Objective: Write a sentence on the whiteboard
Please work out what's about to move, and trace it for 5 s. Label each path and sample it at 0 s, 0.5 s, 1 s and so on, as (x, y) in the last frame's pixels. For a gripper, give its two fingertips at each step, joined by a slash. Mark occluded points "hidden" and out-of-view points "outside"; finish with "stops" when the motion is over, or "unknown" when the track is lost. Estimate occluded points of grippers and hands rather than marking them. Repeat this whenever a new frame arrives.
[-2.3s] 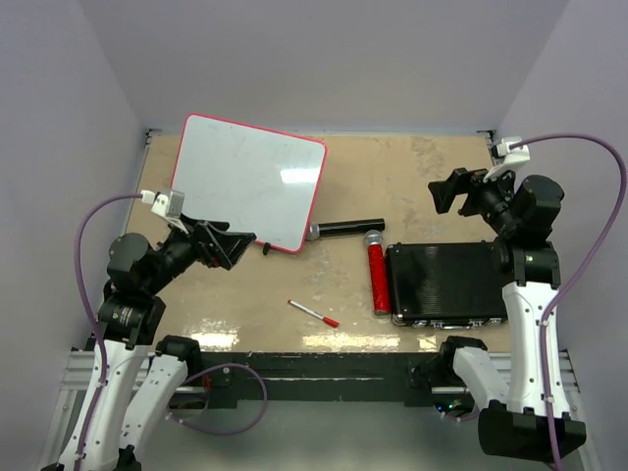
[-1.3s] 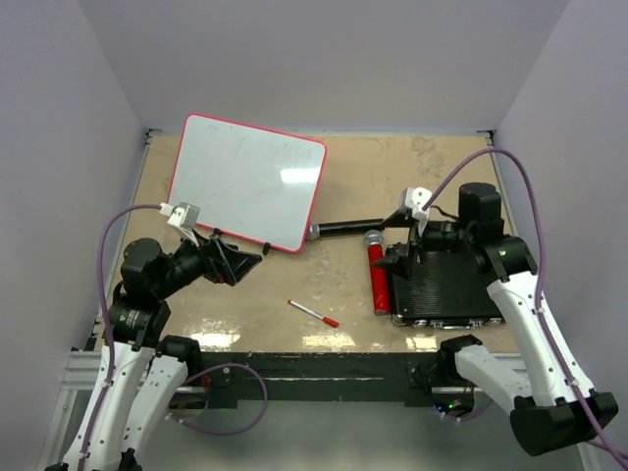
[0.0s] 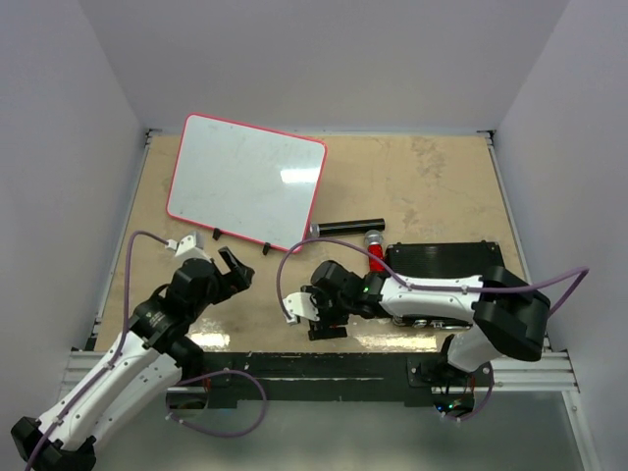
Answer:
white marker pen: hidden hidden hidden (310, 303) (308, 295) (309, 286) (309, 292) stops
robot's left gripper: (223, 283)/(252, 271) (228, 280)/(255, 269) (248, 284)/(270, 277) (263, 289)/(281, 283) (267, 292)/(284, 286) (279, 297)/(293, 289) (293, 294)/(301, 289) (302, 294)/(303, 293) (304, 289)/(306, 289) stops
robot's right gripper: (324, 332)/(318, 303) (328, 322)/(326, 306) (332, 311)/(332, 292) (335, 308)/(335, 292) (332, 296)/(332, 294) (331, 288)/(331, 286) (328, 294)/(328, 292) (328, 296)/(327, 294) (332, 303)/(330, 285) (333, 309)/(329, 291) (331, 301)/(330, 297)

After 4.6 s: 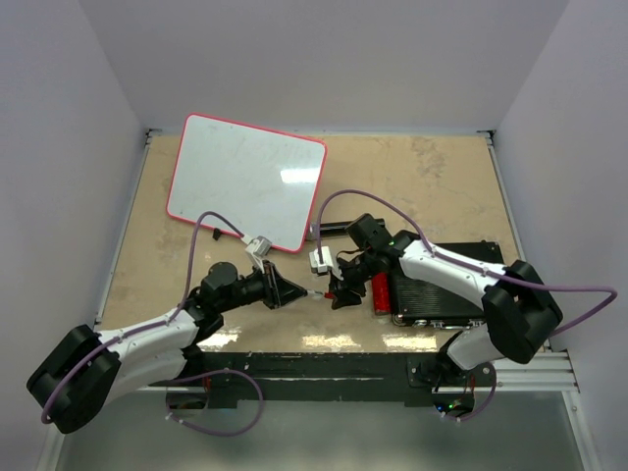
robot's left gripper: (305, 290)/(306, 291) (307, 292)/(308, 293) (307, 293)/(313, 297) (313, 297)/(317, 300) (317, 296)/(320, 298) (314, 293)/(316, 294) stops

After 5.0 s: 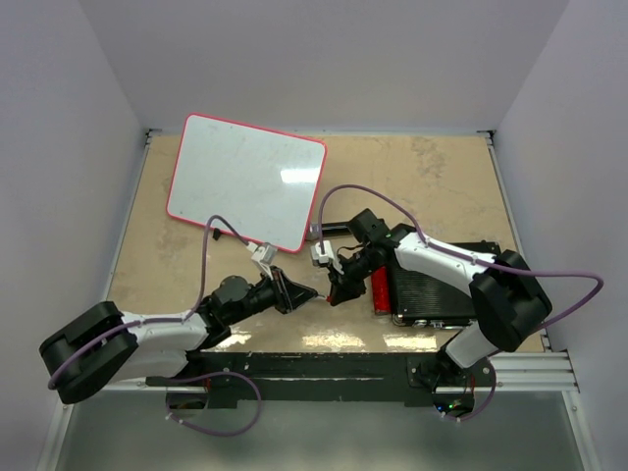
red-framed whiteboard: (247, 183) (247, 183) (247, 183) (247, 183) (247, 183) (247, 183) (244, 184) (242, 188) (264, 207) (301, 228) (327, 237)
white marker pen: (309, 295) (272, 262) (252, 236) (233, 236) (222, 233) (221, 233) (220, 234) (221, 234) (230, 232) (245, 233) (256, 232)
red marker cap: (332, 299) (331, 289) (341, 267) (347, 265) (345, 270) (345, 270) (345, 270) (345, 270) (345, 270) hidden hidden
robot's left gripper: (315, 290)/(316, 291) (271, 260)/(273, 260) (255, 234)/(257, 235) (237, 231)/(240, 232) (224, 228)/(227, 229) (222, 228)/(226, 229) (224, 229)/(227, 230) (220, 229)/(224, 230) (219, 224)/(222, 226) (235, 233)/(237, 235) (250, 228)/(252, 230)
robot's right gripper: (331, 303)/(330, 299) (330, 292)/(329, 288) (342, 272)/(343, 267) (336, 231)/(342, 215) (315, 197)/(328, 187) (294, 188)/(305, 187) (292, 188)/(293, 188) (295, 182)/(296, 182) (318, 186)/(319, 185) (375, 230)/(376, 229) (396, 237)/(396, 235)

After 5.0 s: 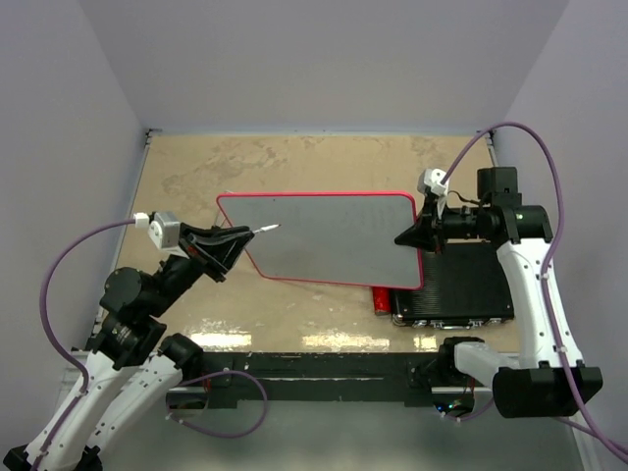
red-framed whiteboard: (328, 237) (341, 223) (346, 209) (342, 200) (328, 197) (328, 197) (330, 197) (331, 200) (332, 203) (332, 206) (331, 208)
white marker pen: (256, 232) (242, 225) (239, 230) (238, 234) (238, 239) (239, 215) (240, 201) (241, 196) (238, 195) (239, 184) (241, 189)
wire easel stand with black feet: (242, 224) (242, 224) (242, 224) (238, 219) (229, 217) stops
robot's left gripper: (250, 227)/(252, 229) (237, 221)/(240, 222) (240, 224)/(243, 225) (239, 230)/(241, 231) (240, 236)/(242, 236) (238, 210)/(241, 210) (241, 199)/(244, 200) (243, 193)/(246, 194) (233, 195)/(236, 196) (232, 184)/(234, 185) (234, 186)/(237, 188)
robot's right gripper: (397, 238)/(398, 235) (407, 225)/(408, 223) (410, 212)/(411, 210) (402, 205)/(403, 204) (390, 201)/(391, 200) (389, 202)/(390, 200) (391, 201)/(391, 200) (391, 205)/(392, 203) stops

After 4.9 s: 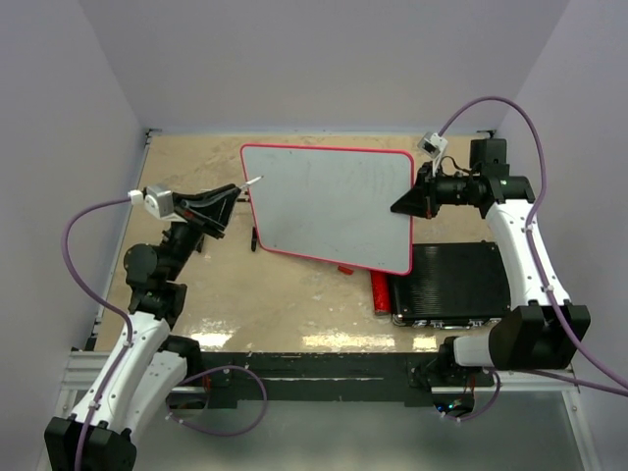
white marker pen: (241, 187) (239, 202) (237, 196) (233, 194) (229, 197) (229, 191) (229, 189) (231, 191) (234, 193) stops
robot's left gripper: (235, 185)/(237, 187) (233, 202)/(236, 204) (231, 196)/(234, 198) (230, 194)/(233, 195) (224, 197)/(226, 198) (224, 188)/(226, 188) (223, 188)/(225, 189) (224, 191)/(226, 191) (230, 192)/(233, 193) stops

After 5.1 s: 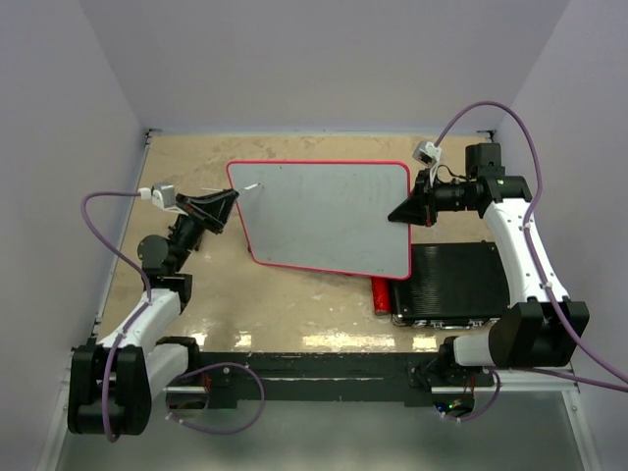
robot's left gripper: (234, 190)/(235, 191) (234, 192)/(236, 193) (235, 189)/(237, 190) (236, 191)/(238, 191) (240, 198)/(242, 198) (239, 195)/(240, 195) (239, 192)/(241, 192) (246, 188)/(247, 189) (242, 181)/(244, 181) (245, 194)/(247, 194) (247, 203)/(249, 203)

